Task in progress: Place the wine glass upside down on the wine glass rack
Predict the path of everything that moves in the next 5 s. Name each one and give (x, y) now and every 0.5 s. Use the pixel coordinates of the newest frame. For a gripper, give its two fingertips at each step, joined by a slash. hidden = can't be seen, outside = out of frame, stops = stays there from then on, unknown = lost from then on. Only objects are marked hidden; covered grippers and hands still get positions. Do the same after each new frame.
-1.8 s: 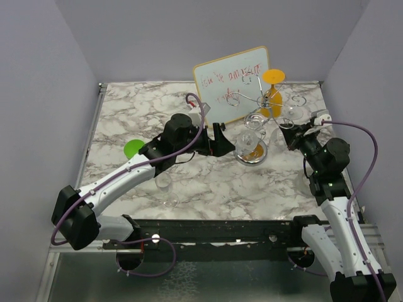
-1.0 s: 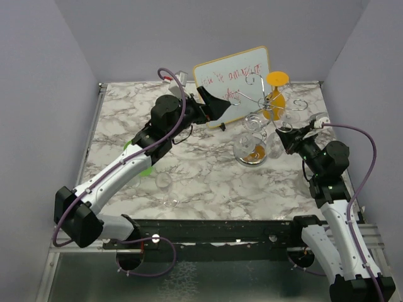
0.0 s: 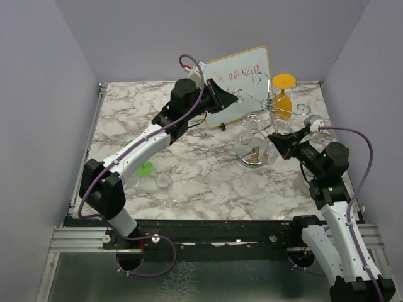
clear champagne flute: (166, 189) (166, 189) (166, 189) (166, 189) (166, 189) (166, 189) (166, 189) (166, 189) (167, 189) (176, 175) (176, 145)
robot's left gripper: (236, 98)/(237, 98) (235, 98)/(237, 98) (234, 100)/(239, 98) (222, 96)/(237, 95) (185, 115)/(204, 118) (160, 150)/(177, 154) (170, 173)/(172, 174) (168, 179)/(177, 183) (172, 182)/(175, 183) (177, 167)/(177, 167) (175, 134)/(175, 134)
robot's right gripper: (272, 134)/(272, 134) (276, 136)/(276, 136) (278, 134)/(279, 134) (272, 140)/(287, 138) (280, 149)/(295, 148) (304, 133)/(317, 141) (317, 123)/(330, 133) (317, 119)/(330, 129) (317, 119)/(330, 128) (310, 116)/(323, 123) (292, 99)/(303, 101)

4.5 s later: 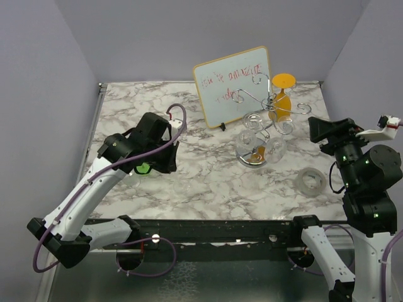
clear champagne flute: (176, 177) (176, 147) (177, 117) (174, 100) (166, 97) (160, 94) (159, 95) (158, 94) (163, 99) (173, 112) (180, 124)
robot's left gripper: (177, 169)/(177, 169) (176, 137)/(176, 137) (173, 114)/(173, 114) (170, 109)/(170, 109) (159, 111)/(159, 111) (152, 111)/(152, 111) (152, 112)/(152, 112) (151, 113)/(151, 113) (142, 122)/(156, 120) (134, 126)/(153, 126) (168, 120)/(183, 126)
robot's right gripper: (312, 116)/(325, 124) (293, 101)/(304, 103) (281, 85)/(290, 87) (228, 85)/(238, 85) (195, 83)/(205, 88) (179, 80)/(185, 90) (176, 72)/(178, 77) (171, 69)/(171, 72) (179, 71)/(179, 71) (184, 69)/(184, 69) (172, 99)/(172, 98)

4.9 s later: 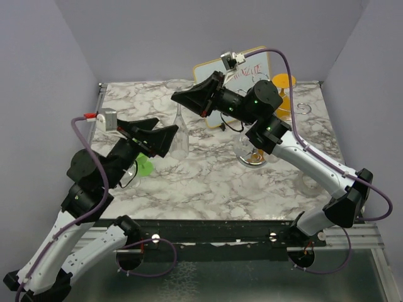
clear champagne flute: (179, 122) (183, 132) (186, 141) (188, 144) (188, 142) (195, 136) (210, 125) (222, 119) (229, 117) (232, 117) (234, 117)
robot's left gripper: (160, 119)/(177, 125) (181, 122)/(187, 126) (195, 132)/(198, 135) (196, 134)/(198, 139) (196, 134)/(199, 138) (200, 125)/(203, 129) (220, 117)/(223, 120) (221, 105)/(223, 108) (237, 113)/(238, 117) (241, 114)/(242, 118) (244, 109)/(246, 113)
robot's right gripper: (173, 95)/(173, 94) (174, 115)/(174, 114) (175, 122)/(175, 121) (179, 126)/(178, 123) (185, 126)/(186, 113) (223, 120)/(228, 103) (247, 122)/(255, 104) (257, 119)/(267, 103) (254, 116)/(266, 101) (255, 113)/(268, 100) (253, 116)/(265, 102)

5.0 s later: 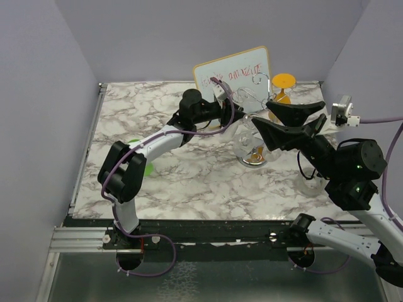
green wine glass: (138, 156) (138, 156) (138, 156) (138, 156) (138, 156) (138, 156) (138, 156) (138, 156) (138, 156) (140, 155) (154, 133)
robot's left gripper: (244, 109)/(246, 113) (241, 103)/(244, 106) (238, 105)/(240, 108) (240, 108)/(242, 112) (238, 110)/(243, 116) (224, 114)/(233, 125) (183, 121)/(200, 123) (138, 137)/(155, 132) (142, 145)/(146, 143) (149, 145)/(149, 145) (158, 123)/(158, 123)
robot's right gripper: (253, 116)/(265, 102) (250, 120)/(262, 104) (250, 120)/(262, 104) (250, 119)/(262, 104) (251, 118)/(263, 103) (254, 119)/(266, 105) (253, 120)/(265, 107) (247, 118)/(259, 107) (246, 118)/(258, 107) (245, 120)/(257, 110) (224, 119)/(236, 111)

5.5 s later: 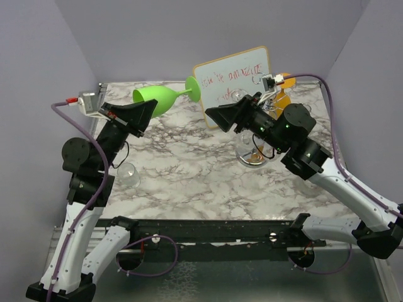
green wine glass: (164, 98) (166, 98) (168, 99) (167, 104) (170, 99) (174, 112) (176, 136) (175, 133) (177, 124) (173, 114) (171, 110)
robot's left gripper: (155, 98)/(155, 98) (151, 98)/(151, 98) (154, 104)/(154, 104) (154, 105)/(154, 105) (144, 108)/(155, 110) (136, 110)/(151, 108) (167, 111)/(175, 106) (176, 113)/(178, 112) (180, 115)/(180, 115) (172, 111)/(172, 111) (170, 111)/(170, 111)
robot's right gripper: (207, 110)/(217, 107) (205, 101)/(213, 96) (203, 94)/(211, 87) (198, 88)/(200, 86) (201, 75)/(201, 75) (195, 93)/(195, 92) (187, 115)/(188, 115) (184, 118)/(184, 118) (182, 123)/(182, 120) (187, 133)/(190, 115) (191, 111)/(202, 92)

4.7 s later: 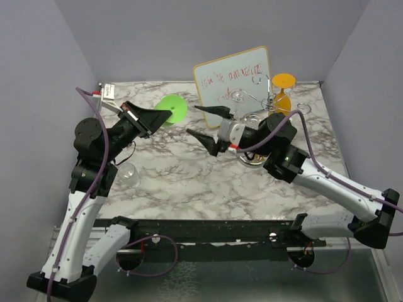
green wine glass: (171, 110) (172, 109) (174, 110) (179, 107) (212, 71) (259, 46) (280, 68) (302, 89) (297, 102) (292, 112) (301, 117)
robot's left gripper: (171, 110)/(171, 110) (171, 112)/(171, 112) (173, 118)/(173, 118) (172, 117)/(174, 121) (154, 114)/(167, 123) (157, 113)/(171, 119) (160, 116)/(174, 120) (160, 118)/(175, 120) stops
robot's right gripper: (187, 129)/(194, 107) (187, 111)/(197, 98) (180, 114)/(184, 112) (181, 113)/(181, 113) (199, 79)/(199, 79) (263, 31)/(264, 31) (305, 58)/(305, 58) (314, 78)/(314, 78) (303, 90)/(304, 90) (298, 97)/(298, 97) (308, 103)/(308, 103)

